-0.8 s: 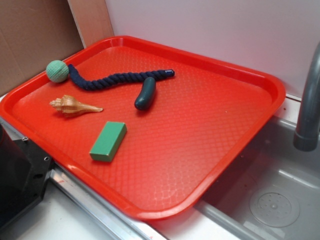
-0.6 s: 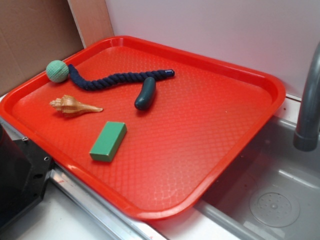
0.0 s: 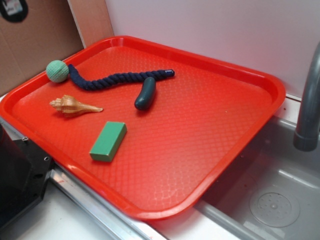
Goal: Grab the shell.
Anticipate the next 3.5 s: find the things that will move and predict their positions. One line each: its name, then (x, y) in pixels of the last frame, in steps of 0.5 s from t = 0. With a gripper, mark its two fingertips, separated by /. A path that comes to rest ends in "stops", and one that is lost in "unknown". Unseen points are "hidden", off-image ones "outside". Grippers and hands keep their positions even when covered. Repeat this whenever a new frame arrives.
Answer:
orange conch shell: (73, 106) (73, 106) (73, 106) (73, 106) (74, 105) (74, 98) (66, 70) (62, 25)
robot's right gripper: (5, 6)/(21, 18) (43, 32)/(45, 51) (70, 70)/(61, 92) (73, 96)/(64, 118) (75, 105)/(69, 126) (75, 105)/(73, 123) (60, 73)/(74, 89) (57, 27)/(81, 34)

